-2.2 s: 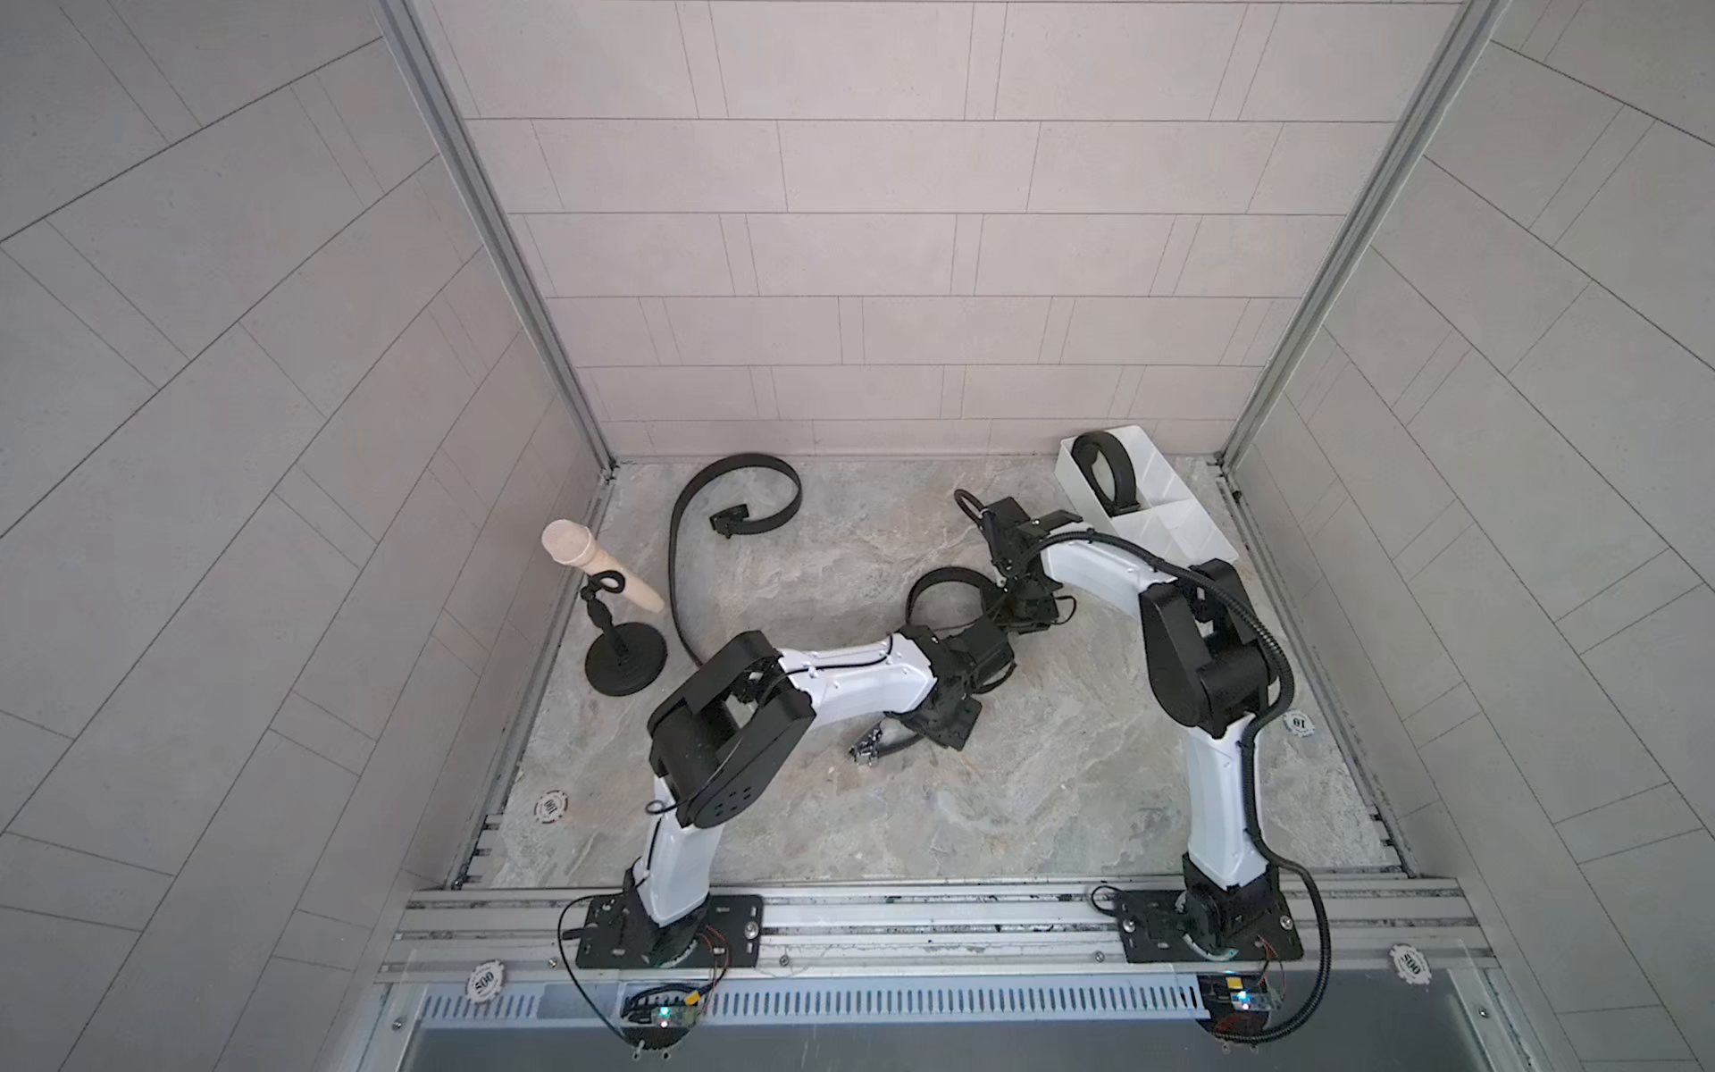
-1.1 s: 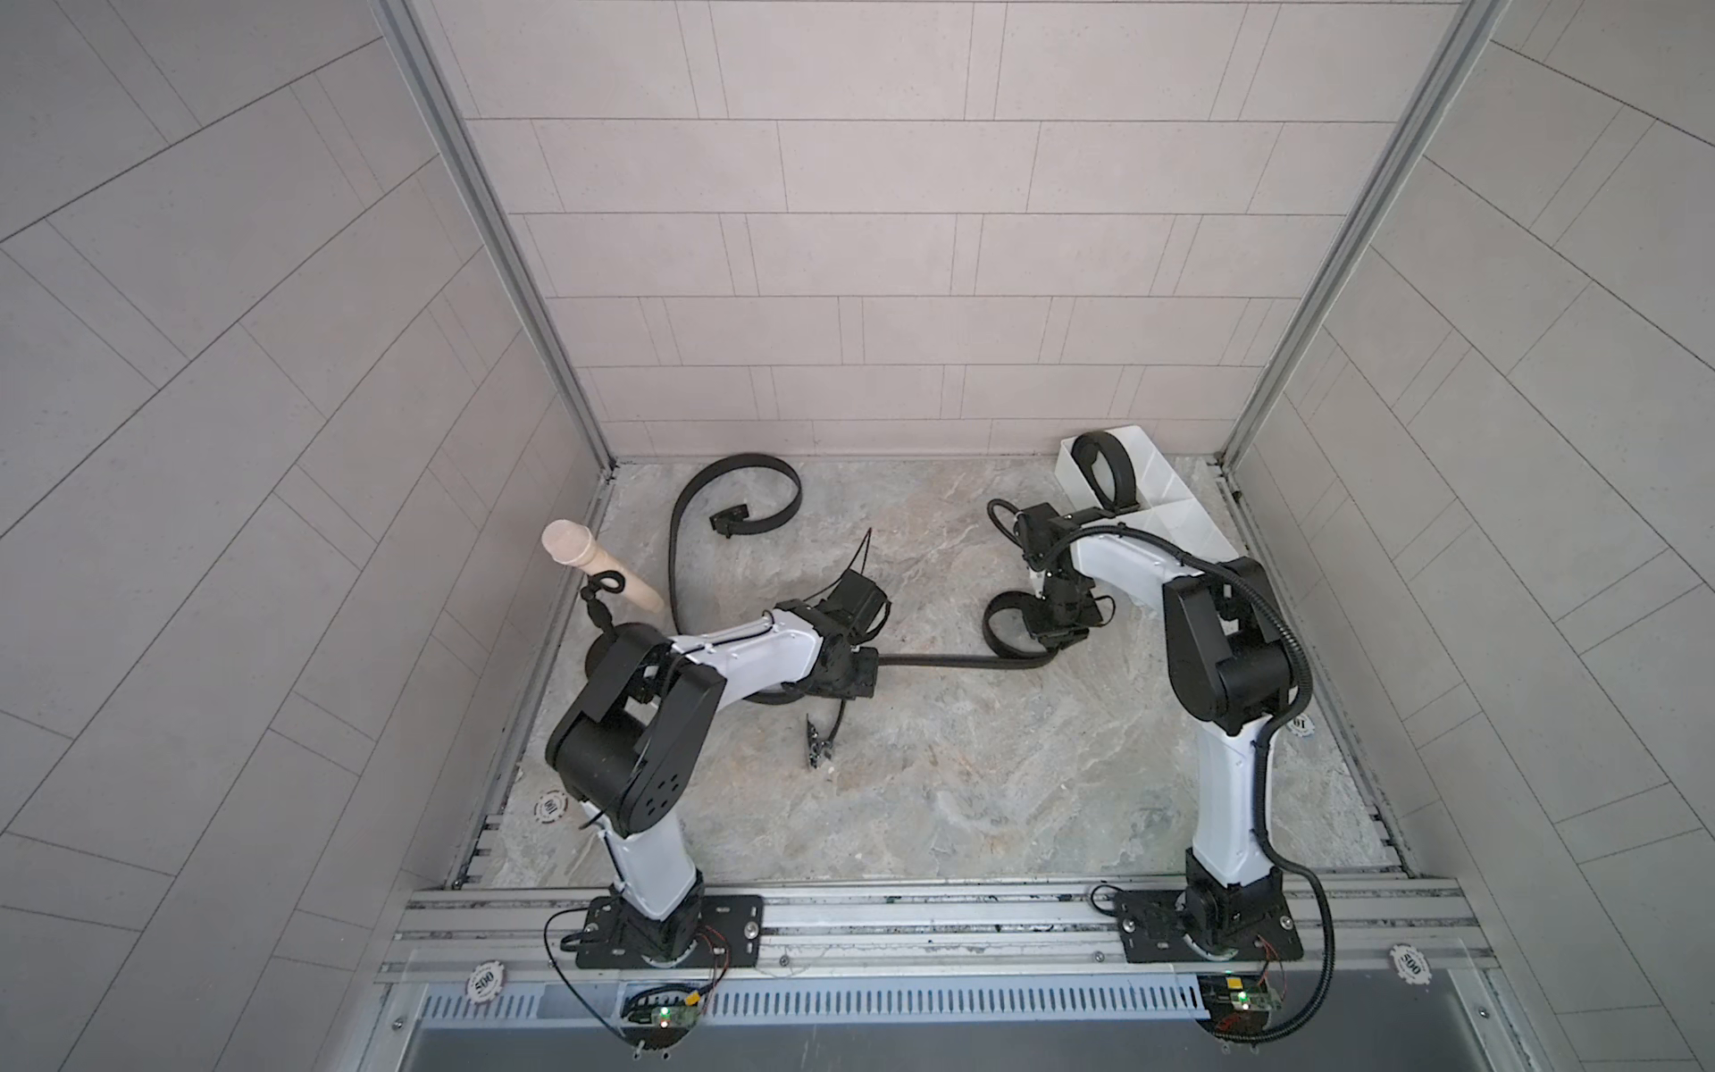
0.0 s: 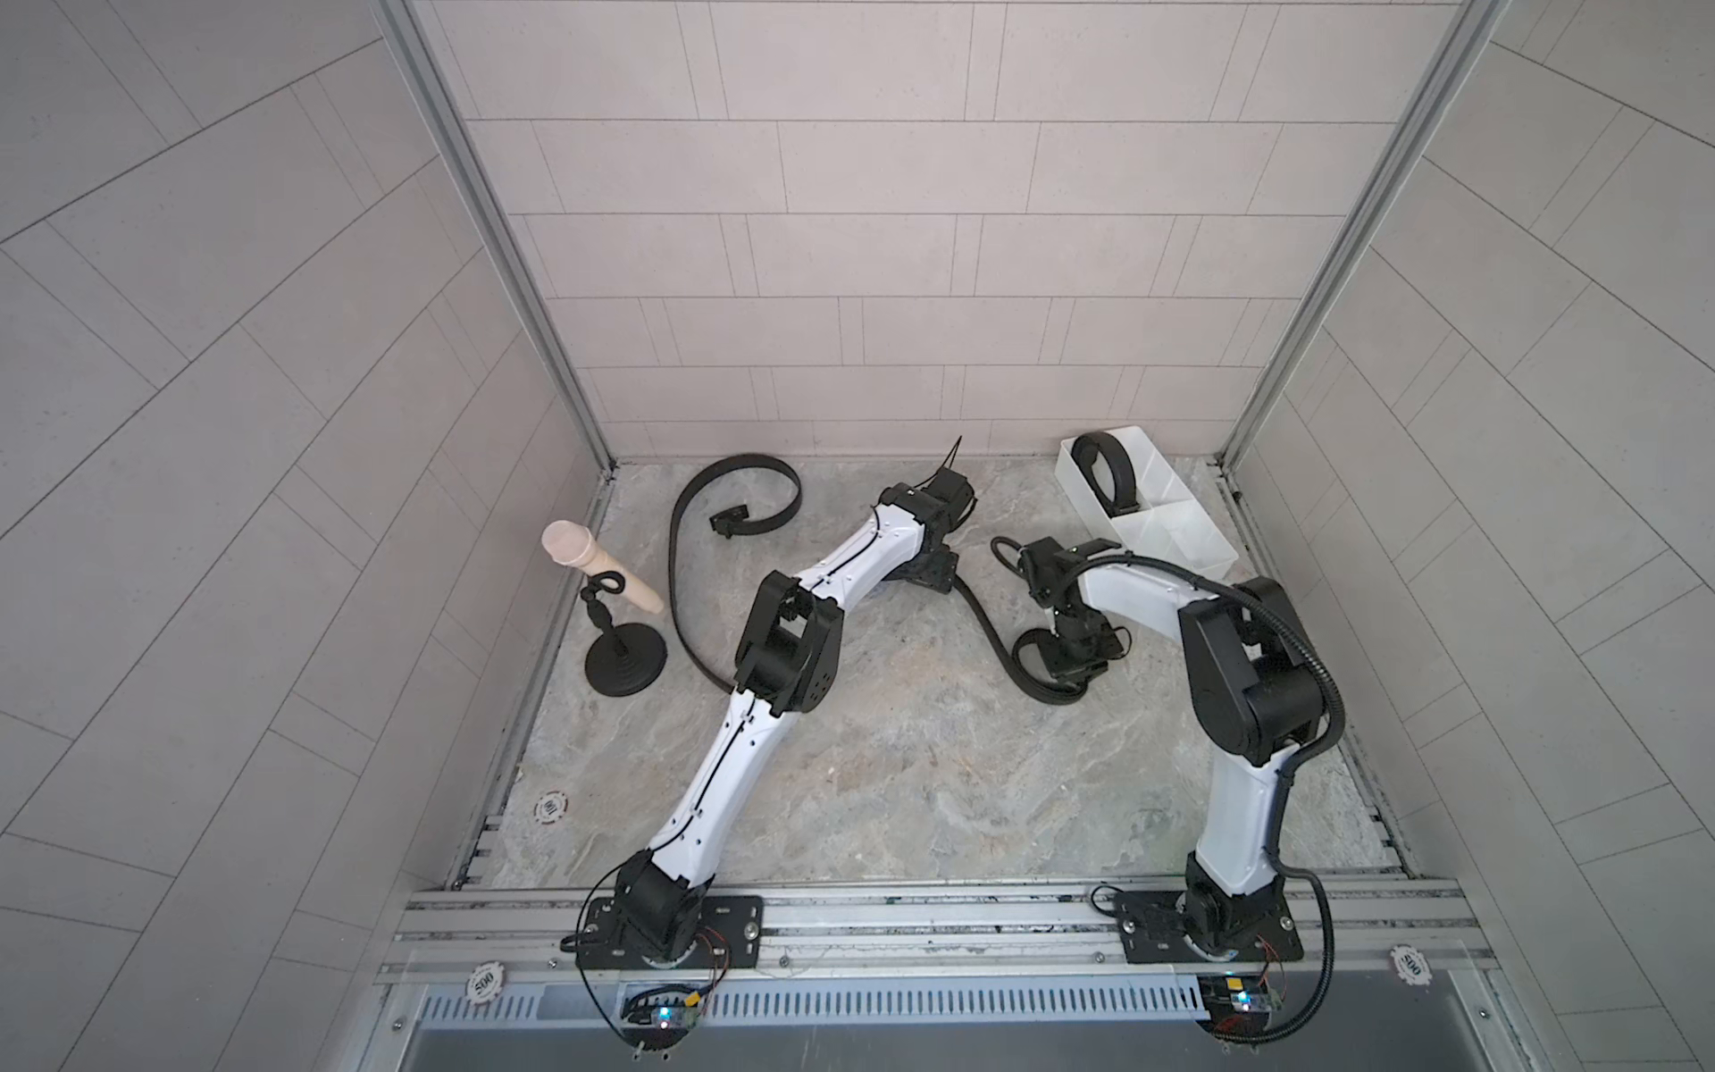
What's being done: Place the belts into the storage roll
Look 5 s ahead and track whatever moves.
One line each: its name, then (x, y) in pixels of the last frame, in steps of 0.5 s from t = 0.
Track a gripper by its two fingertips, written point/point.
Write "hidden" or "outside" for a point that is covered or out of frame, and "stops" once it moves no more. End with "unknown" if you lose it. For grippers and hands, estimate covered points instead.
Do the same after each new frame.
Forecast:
black belt with silver buckle: (1013, 635) (978, 677) (949, 702) (940, 710) (953, 706) (955, 720) (954, 724) stops
left gripper: (927, 584)/(941, 579) (918, 615)/(931, 608) (883, 632)/(898, 622) (847, 643)/(863, 632) (919, 603)/(933, 586) (923, 590)/(926, 559) (859, 656)/(857, 619) (904, 735)/(899, 702) (928, 759)/(924, 729) (917, 758)/(927, 736) (909, 749)/(925, 738)
right gripper: (1058, 670)/(1075, 675) (1007, 708)/(1023, 714) (988, 724)/(1004, 729) (989, 724)/(1005, 729) (978, 730)/(994, 735) (969, 738)/(985, 741) (967, 740)/(983, 742) (965, 742)/(981, 745) (962, 747)/(979, 749) (964, 741)/(980, 743) (964, 731)/(980, 734)

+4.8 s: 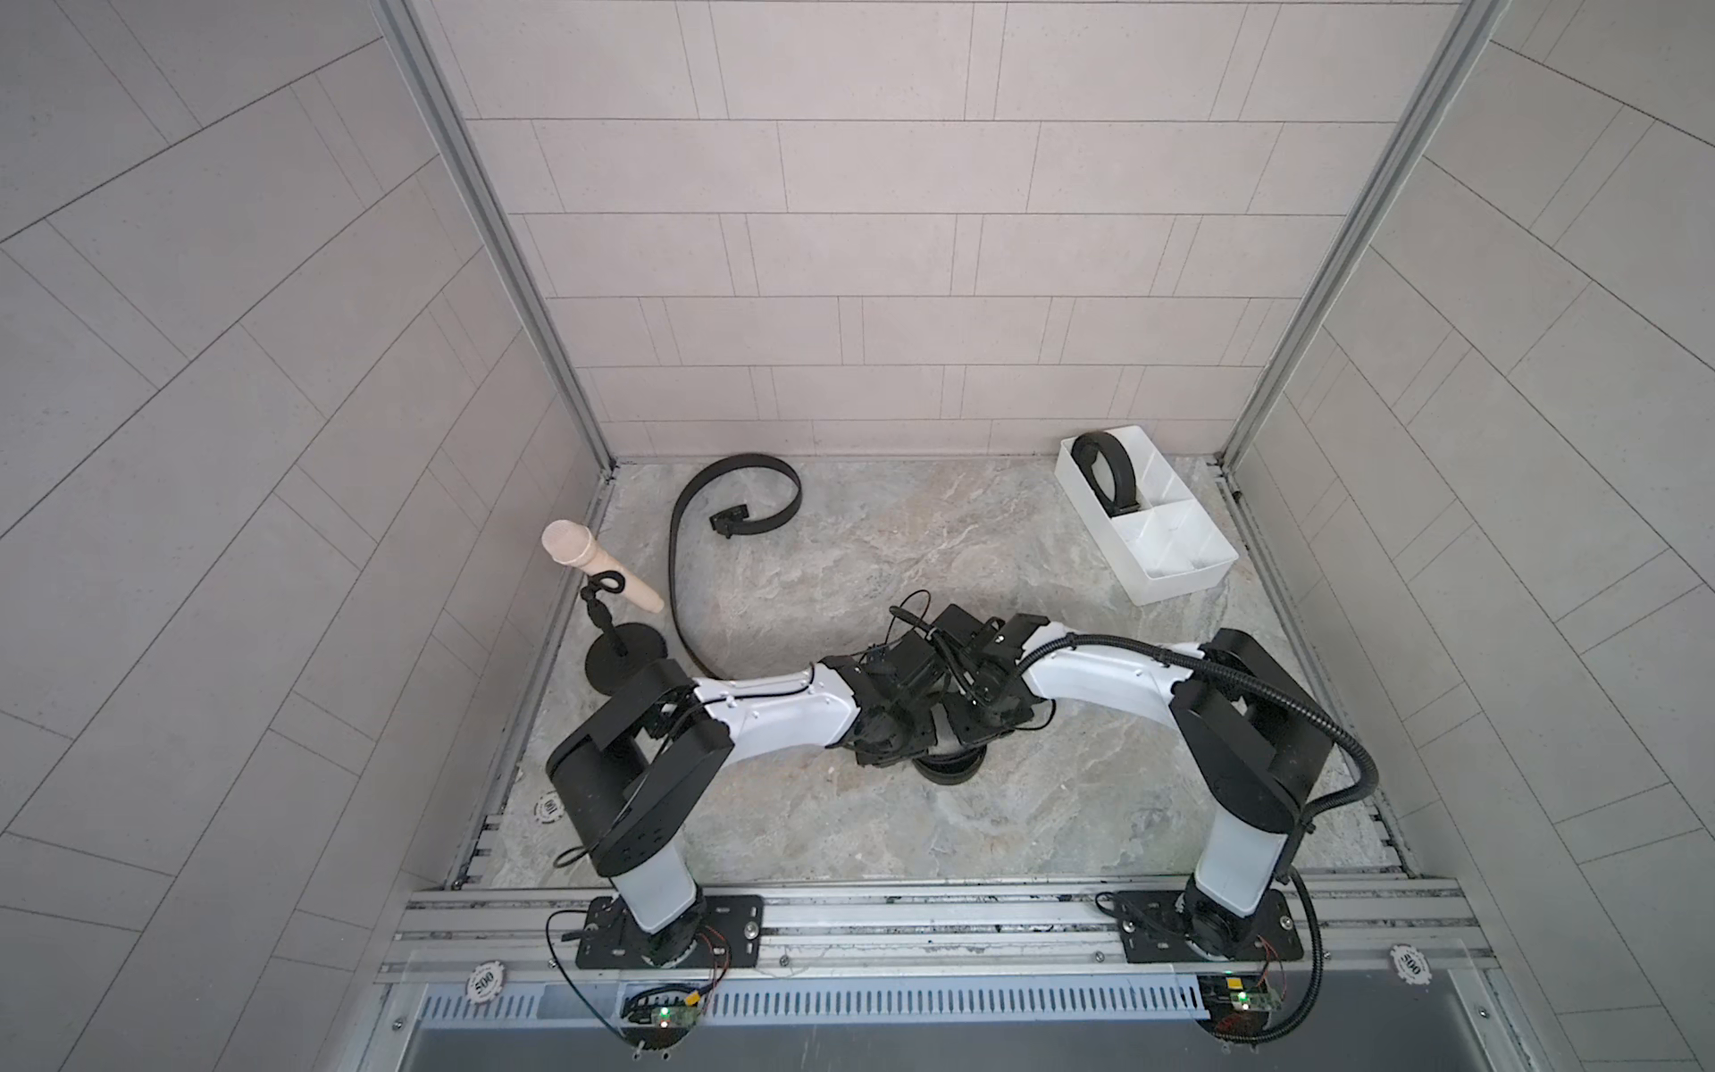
black belt with silver buckle: (946, 737) (941, 726) (963, 713) (967, 699) (960, 678) (937, 668) (921, 667) stops
left gripper: (911, 753)/(927, 740) (906, 742)/(922, 734) (915, 733)/(933, 728) (919, 712)/(935, 705) (911, 671)/(928, 665) (908, 646)/(925, 641) stops
right gripper: (967, 734)/(983, 737) (959, 726)/(975, 729) (977, 708)/(995, 716) (1008, 671)/(1025, 680) (1002, 661)/(1016, 673) (1000, 650)/(1005, 673) (975, 662)/(974, 693) (963, 645)/(963, 677) (952, 629)/(954, 657) (942, 636)/(947, 658) (941, 644)/(948, 664)

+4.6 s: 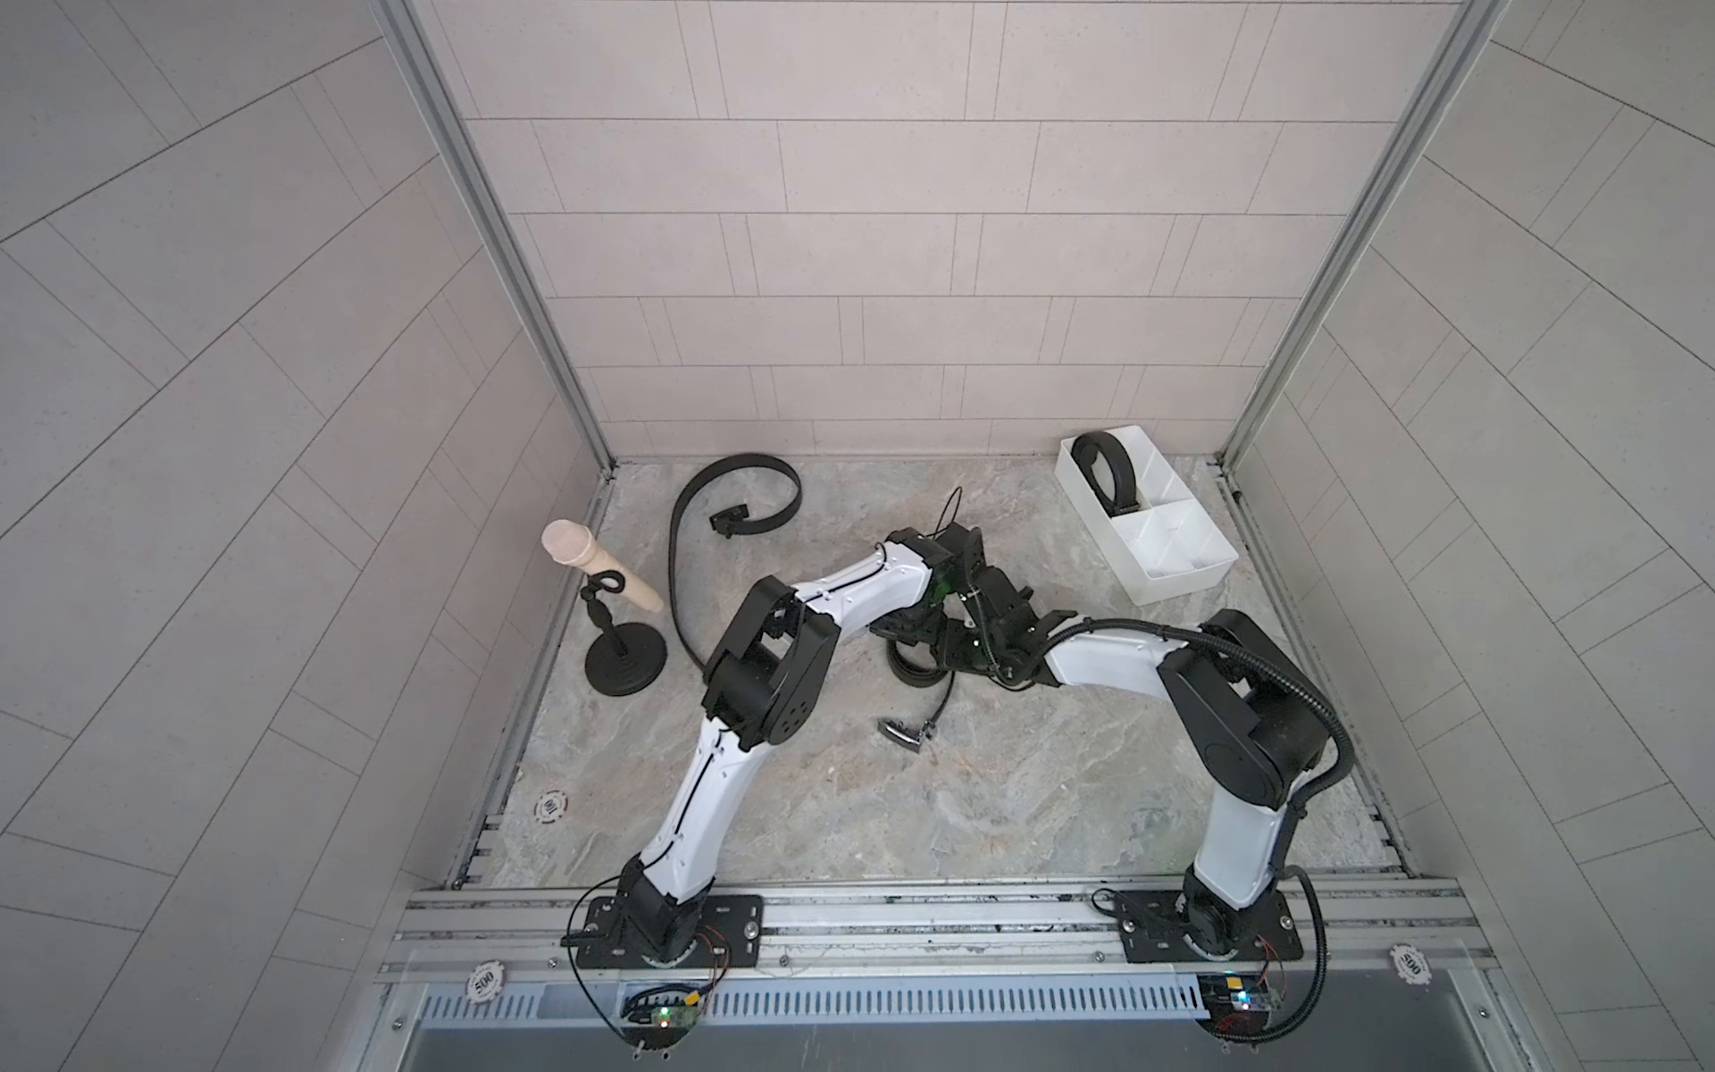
black belt with silver buckle: (919, 667) (924, 676) (929, 684) (946, 692) (953, 690) (957, 689) (959, 685) (969, 678) (976, 675) stops
left gripper: (906, 638)/(925, 632) (910, 651)/(927, 634) (915, 664)/(929, 635) (920, 720)/(934, 684) (977, 781)/(998, 747) (997, 791)/(1026, 761) (968, 781)/(998, 754) (971, 799)/(1005, 775) (1016, 807)/(1048, 781) (1018, 781)/(1047, 754) (994, 757)/(1025, 731)
right gripper: (941, 638)/(946, 659) (941, 646)/(948, 665) (941, 654)/(951, 671) (956, 664)/(971, 675) (968, 667)/(984, 675) (975, 665)/(991, 673) (979, 657)/(995, 665) (984, 657)/(1000, 665) (988, 657)/(1004, 665) (992, 650)/(1008, 658) (999, 644)/(1015, 651)

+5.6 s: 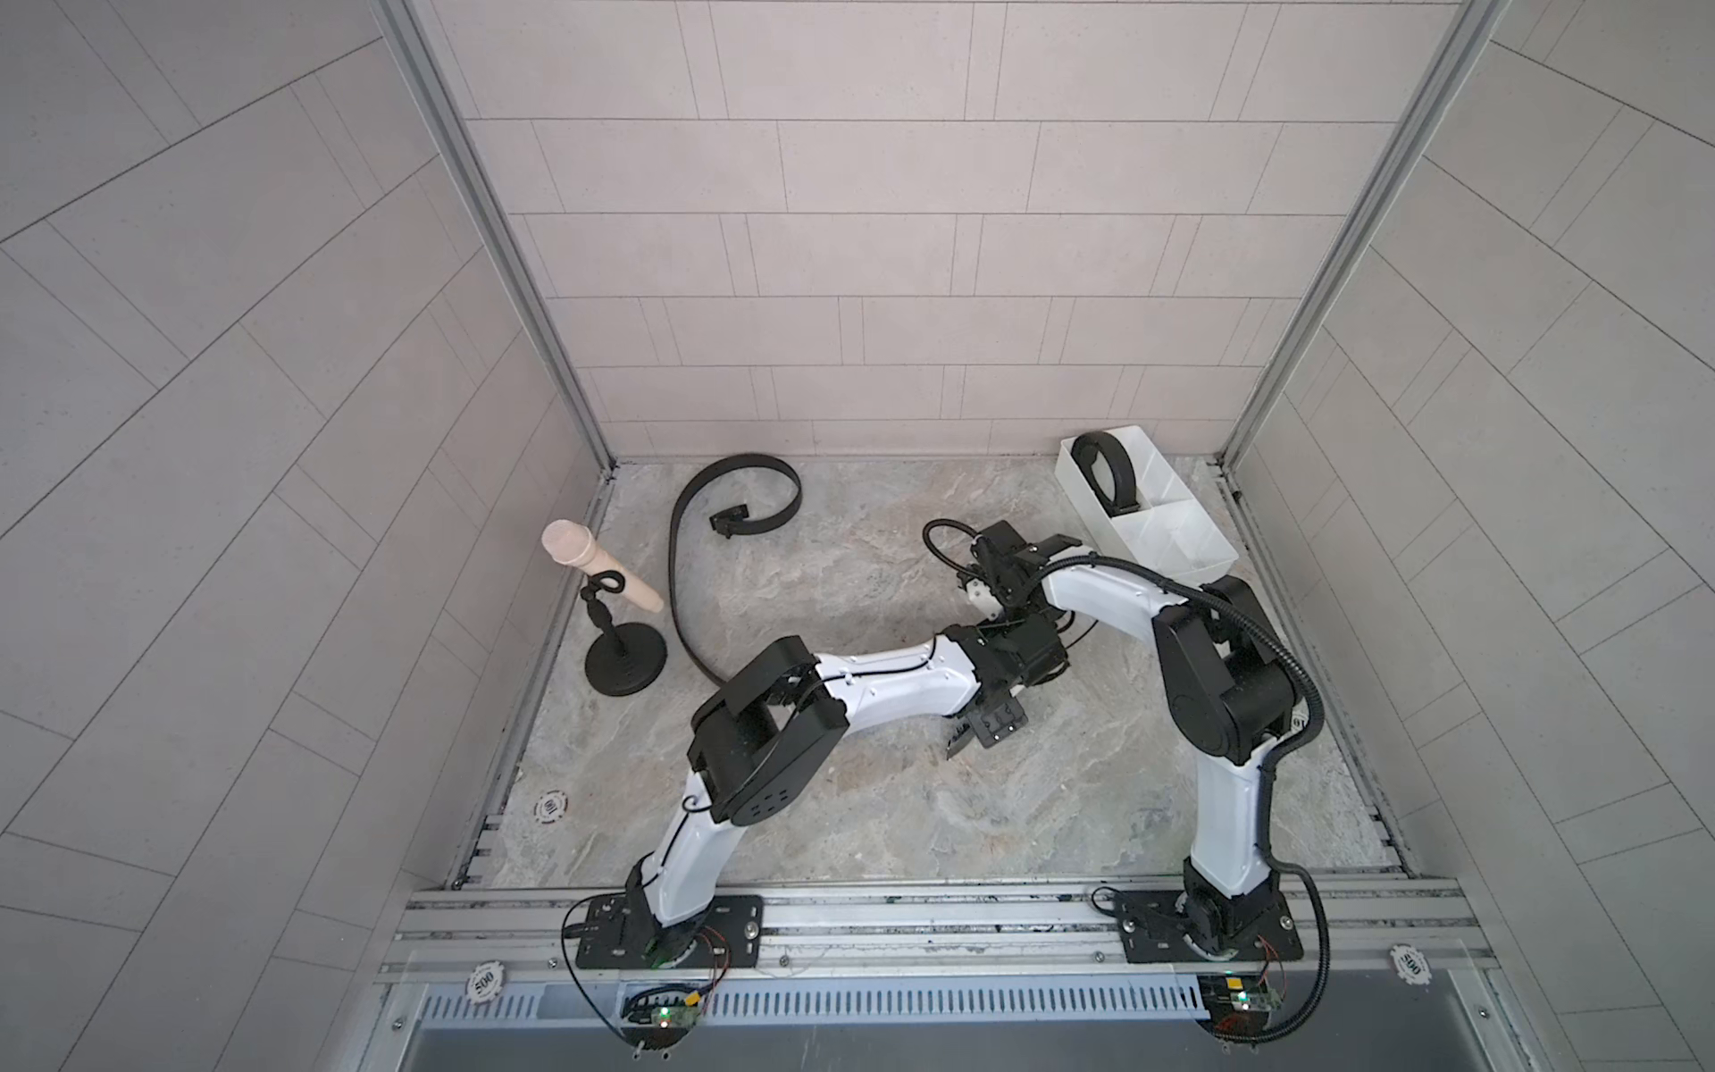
black belt with silver buckle: (1000, 670) (994, 664) (985, 662) (971, 665) (958, 670) (959, 675) stops
left gripper: (983, 742)/(1016, 718) (975, 730)/(1007, 707) (969, 730)/(1001, 708) (965, 744)/(997, 720) (962, 748)/(994, 721) (955, 713)/(979, 683) (935, 680)/(957, 660) (924, 657)/(945, 645) (922, 659)/(941, 649) (923, 662)/(942, 651) (928, 672)/(949, 661)
right gripper: (1008, 641)/(1024, 646) (1008, 639)/(1024, 644) (1008, 634)/(1024, 640) (1010, 630)/(1026, 638) (1008, 617)/(1019, 640) (1000, 634)/(1008, 661) (992, 641)/(996, 668) (991, 645)/(993, 672) (995, 654)/(997, 682) (989, 667)/(996, 695) (989, 667)/(995, 696)

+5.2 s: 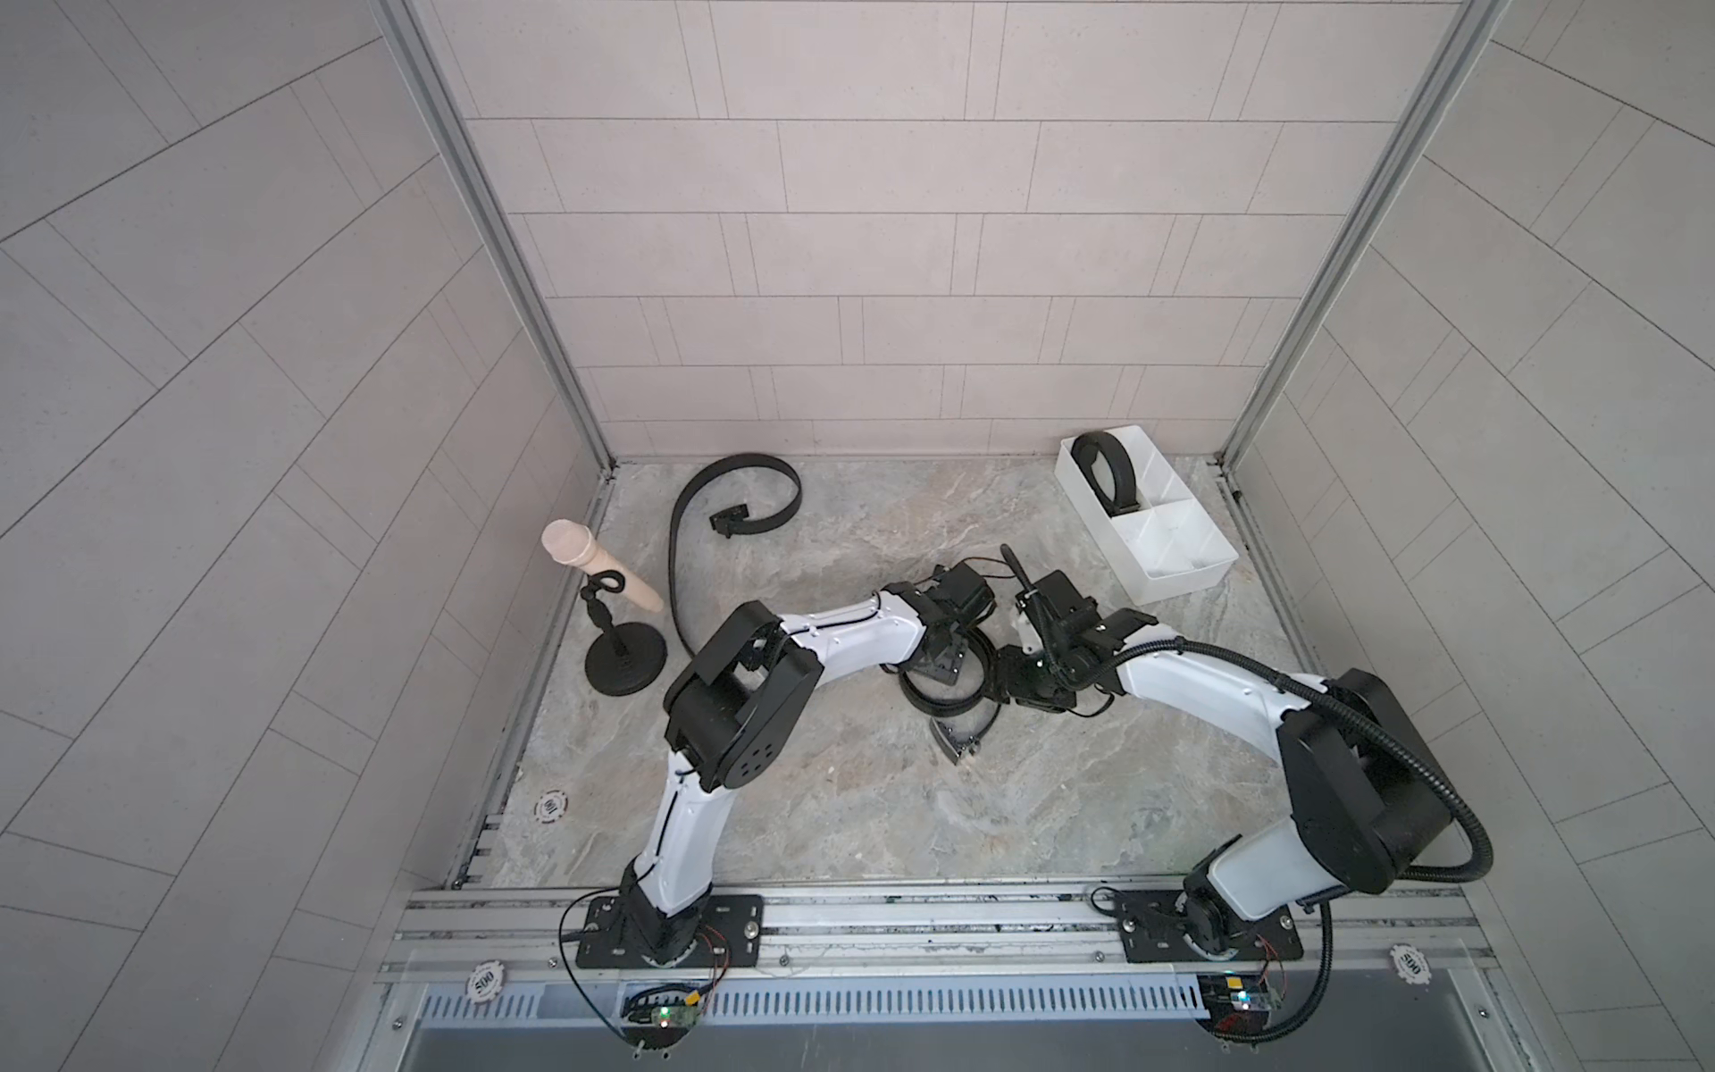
left gripper: (930, 675)/(951, 665) (938, 708)/(965, 691) (943, 755)/(973, 735) (942, 760)/(971, 741) (966, 764)/(996, 738) (970, 765)/(1005, 741) (955, 759)/(990, 735) (943, 749)/(977, 724) (941, 749)/(972, 720) (949, 734)/(978, 702) (958, 737)/(988, 705)
right gripper: (989, 667)/(994, 697) (1018, 663)/(1018, 693) (1047, 658)/(1046, 691) (1045, 661)/(1042, 694) (1049, 660)/(1044, 694) (1056, 662)/(1047, 694) (1056, 662)/(1045, 694) (1051, 662)/(1041, 693) (1031, 662)/(1020, 691) (1008, 662)/(998, 691) (1009, 662)/(1002, 691)

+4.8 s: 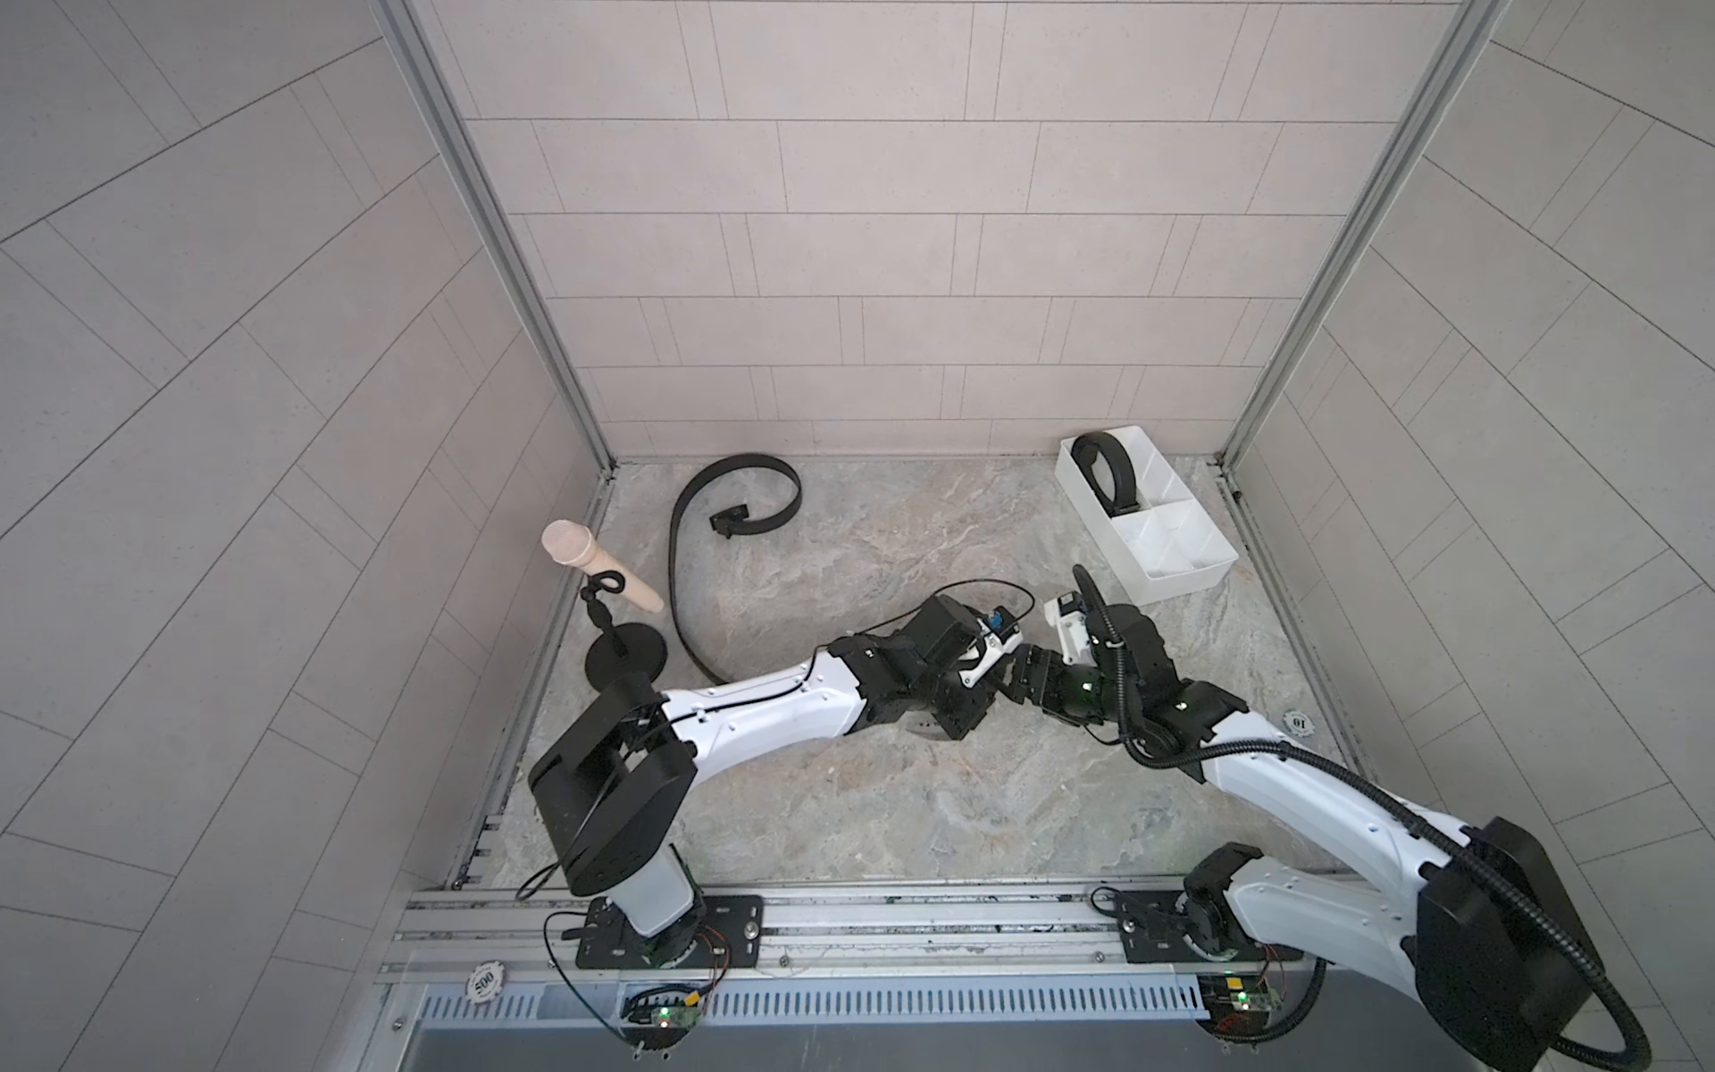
black belt with silver buckle: (954, 681) (973, 682) (1000, 666) (1047, 624) (1090, 585) (1111, 564) (1132, 542) (1153, 526) (1167, 531) (1178, 533) (1182, 533)
right gripper: (1008, 662)/(1000, 691) (1011, 665)/(1007, 694) (1027, 651)/(1027, 677) (1061, 605)/(1068, 627) (1092, 565)/(1105, 584) (1110, 551)/(1125, 568) (1129, 537)/(1145, 552) (1148, 527)/(1164, 540) (1164, 536)/(1180, 549) (1178, 531)/(1194, 547) (1190, 507)/(1206, 528)

